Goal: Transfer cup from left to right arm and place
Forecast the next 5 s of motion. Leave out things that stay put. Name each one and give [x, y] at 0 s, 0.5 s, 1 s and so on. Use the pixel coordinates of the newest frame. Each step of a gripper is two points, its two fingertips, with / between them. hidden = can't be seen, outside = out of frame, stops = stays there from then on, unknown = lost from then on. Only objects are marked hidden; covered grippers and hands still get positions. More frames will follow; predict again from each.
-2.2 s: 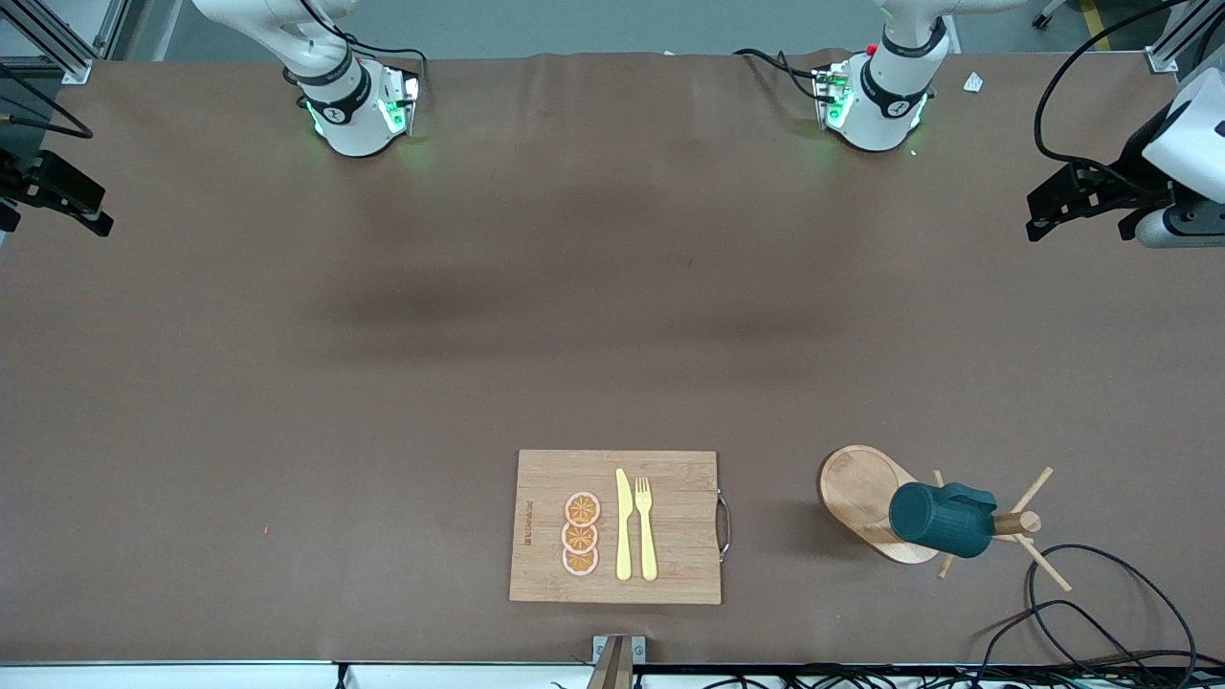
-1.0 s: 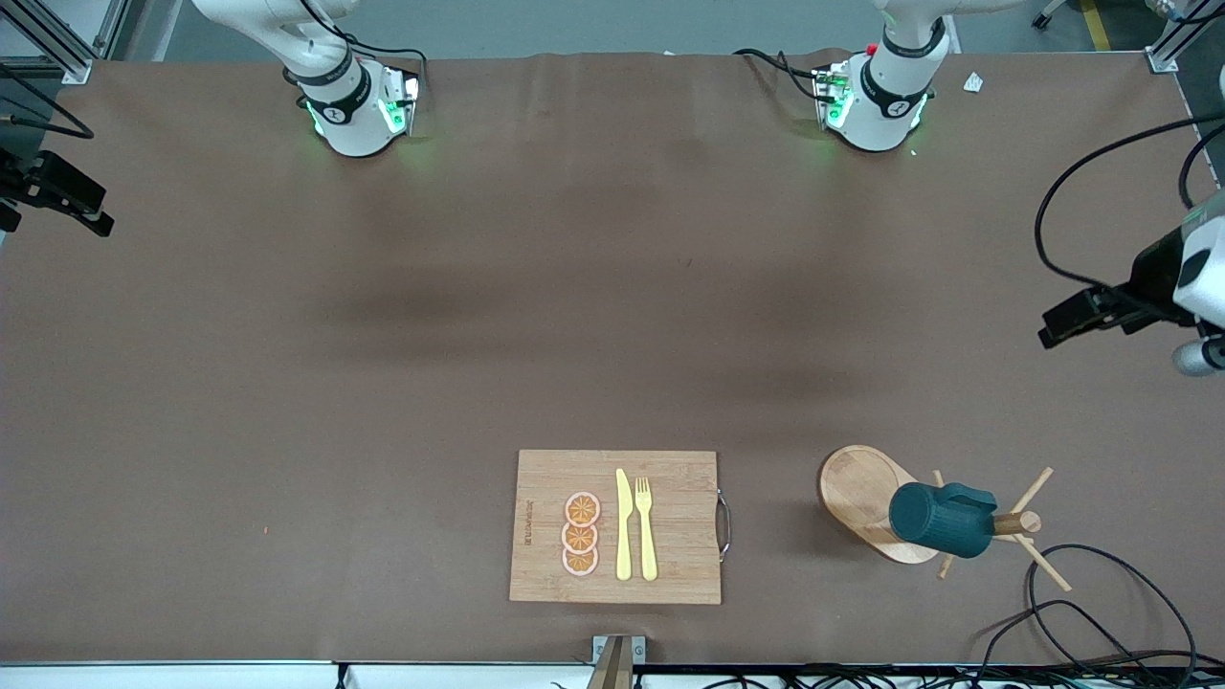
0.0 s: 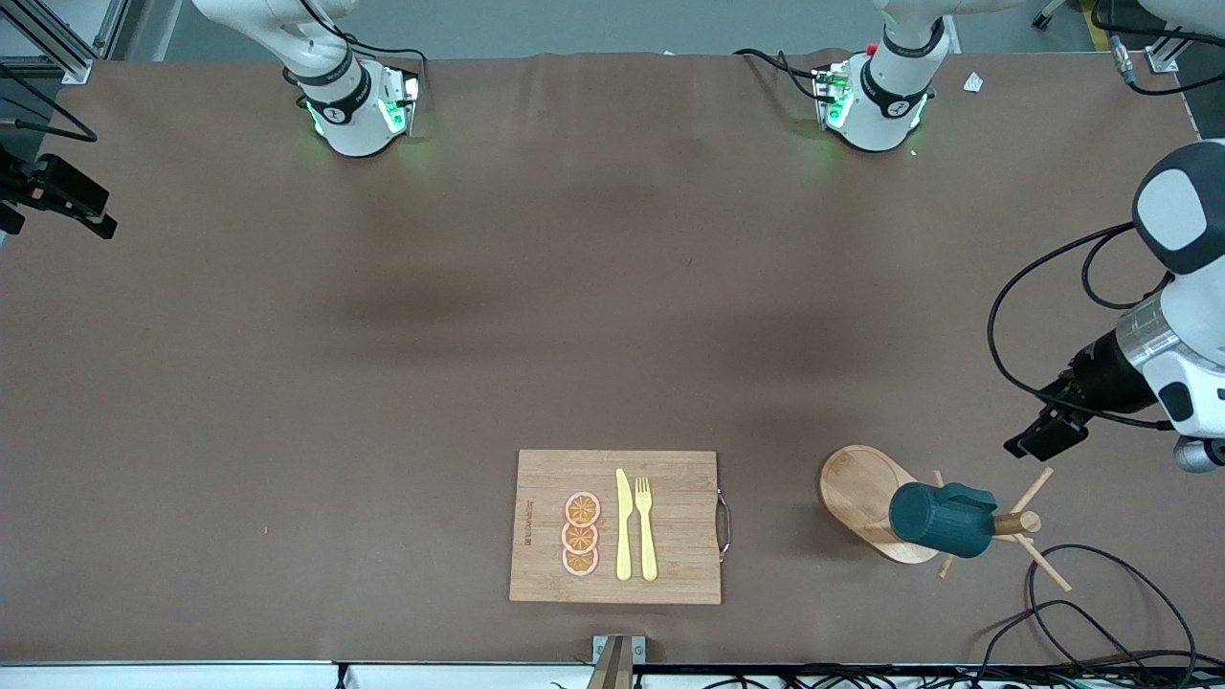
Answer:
dark teal cup: [942, 519] [942, 519] [942, 519] [942, 519] [942, 519] [942, 519] [941, 520] [938, 521] [911, 510] [817, 465] [690, 408]
robot's left gripper: [1012, 451]/[1040, 403] [998, 504]/[997, 446] [977, 524]/[964, 462] [965, 539]/[949, 477] [953, 541]/[938, 480] [952, 548]/[936, 487] [944, 549]/[930, 496] [947, 551]/[931, 498] [927, 541]/[912, 486] [813, 497]/[817, 445] [664, 421]/[695, 384]

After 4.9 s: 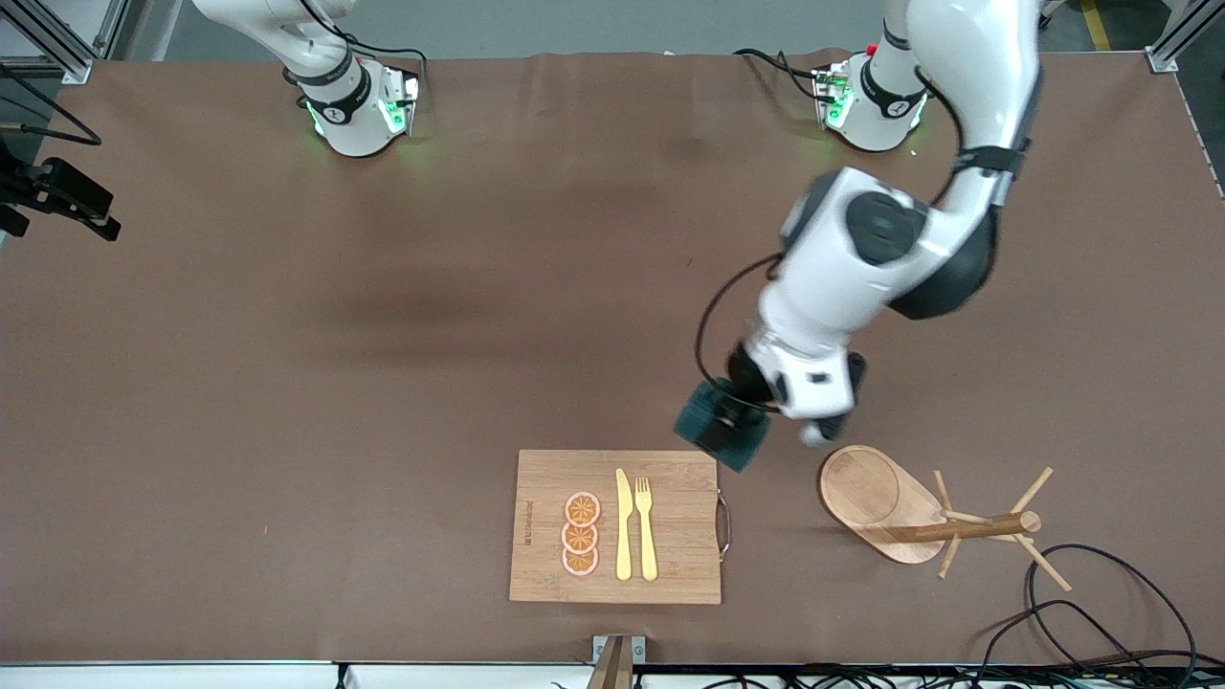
dark teal cup: [723, 421] [621, 375] [568, 342] [551, 329] [541, 321] [542, 314] stops
robot's left gripper: [704, 444]/[727, 402] [586, 381]/[626, 356] [532, 336]/[576, 324] [514, 322]/[560, 319] [514, 316]/[557, 317] [520, 310]/[563, 310] [517, 286]/[565, 284] [501, 234]/[551, 228] [514, 212]/[568, 195] [606, 273]/[659, 238] [740, 347]/[798, 309]
robot's right gripper: [27, 229]/[113, 233] [27, 229]/[113, 234] [27, 230]/[113, 234] [29, 230]/[114, 235] [28, 230]/[114, 235] [28, 230]/[113, 235] [35, 232]/[120, 236] [156, 266]/[232, 261] [241, 315]/[309, 304] [328, 330]/[387, 324] [420, 317]/[475, 316]

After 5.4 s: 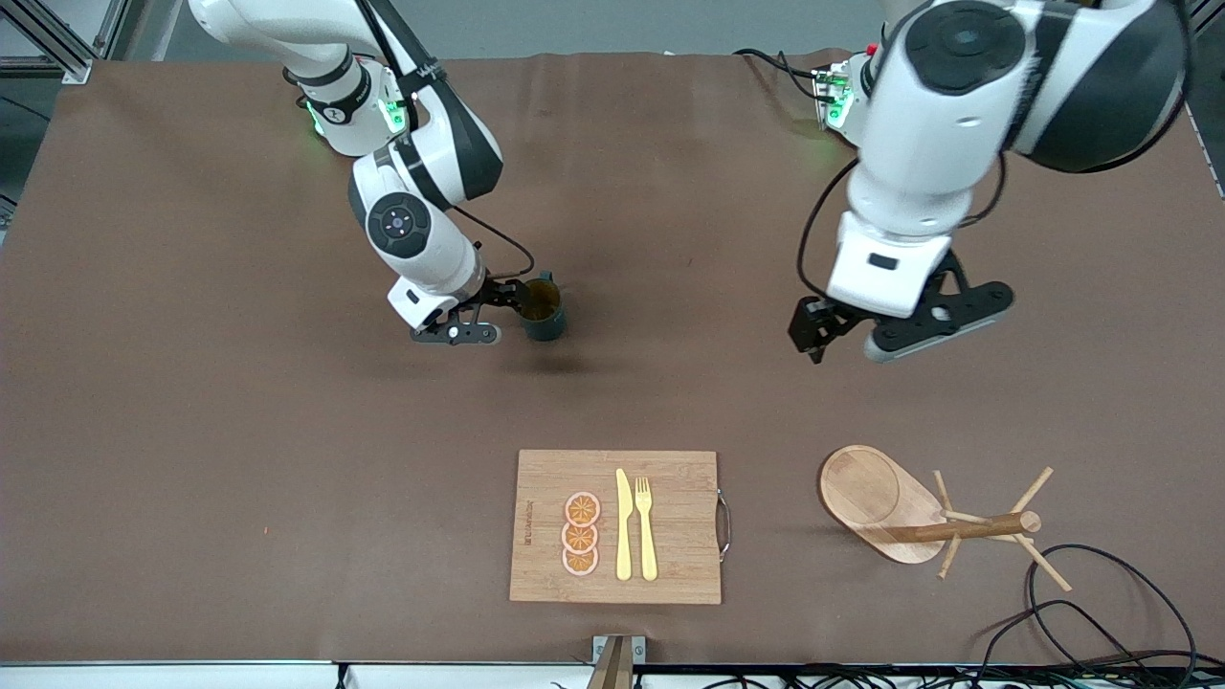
dark teal cup: [542, 308] [542, 308] [542, 308] [499, 326] [424, 358] [349, 390] [320, 402] stops
robot's left gripper: [815, 356]/[887, 330] [890, 325]/[971, 313] [971, 254]/[1055, 251] [1001, 232]/[1086, 236] [1014, 210]/[1100, 211] [1022, 211]/[1108, 211] [999, 208]/[1085, 211] [998, 211]/[1083, 214] [1003, 216]/[1087, 217] [1010, 224]/[1095, 224] [1016, 229]/[1101, 229]
robot's right gripper: [464, 306]/[516, 306] [492, 303]/[530, 303] [504, 305]/[524, 305] [515, 304]/[518, 304] [470, 334]/[472, 333] [313, 397]/[315, 396] [275, 420]/[277, 419] [280, 420]/[282, 418] [265, 444]/[287, 423] [191, 452]/[249, 418] [103, 377]/[173, 358]

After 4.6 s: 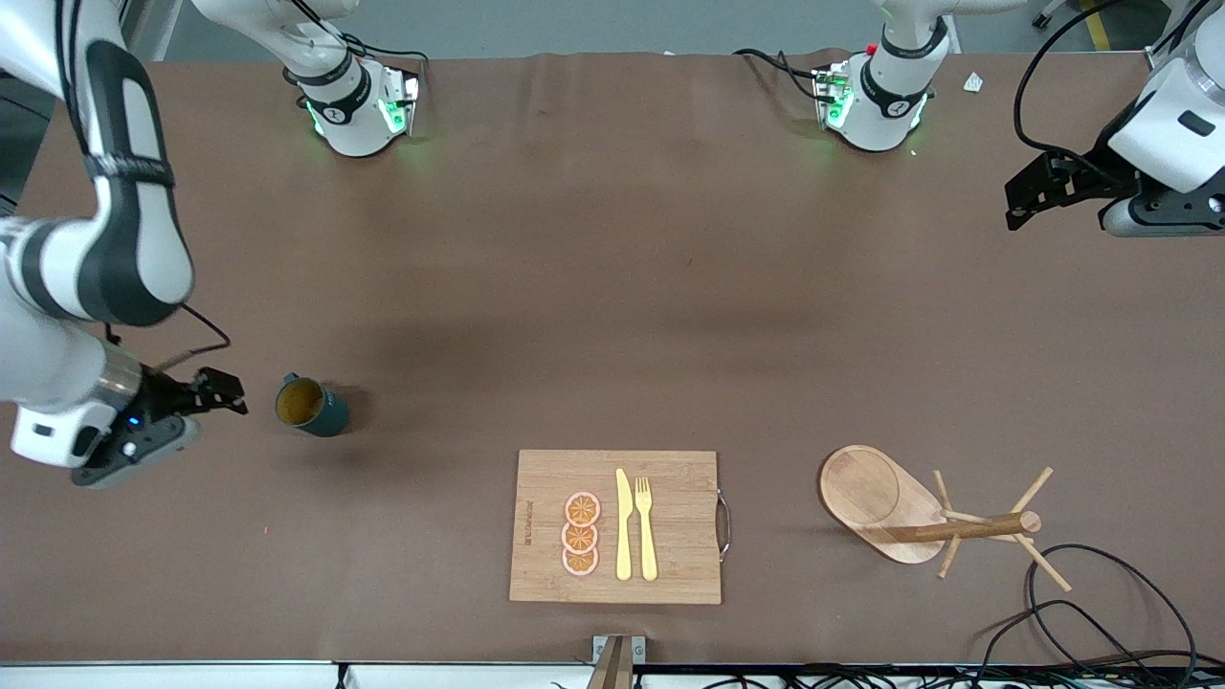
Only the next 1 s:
robot's right gripper: [178, 442]/[238, 409] [93, 358]/[165, 342] [37, 253]/[116, 249]

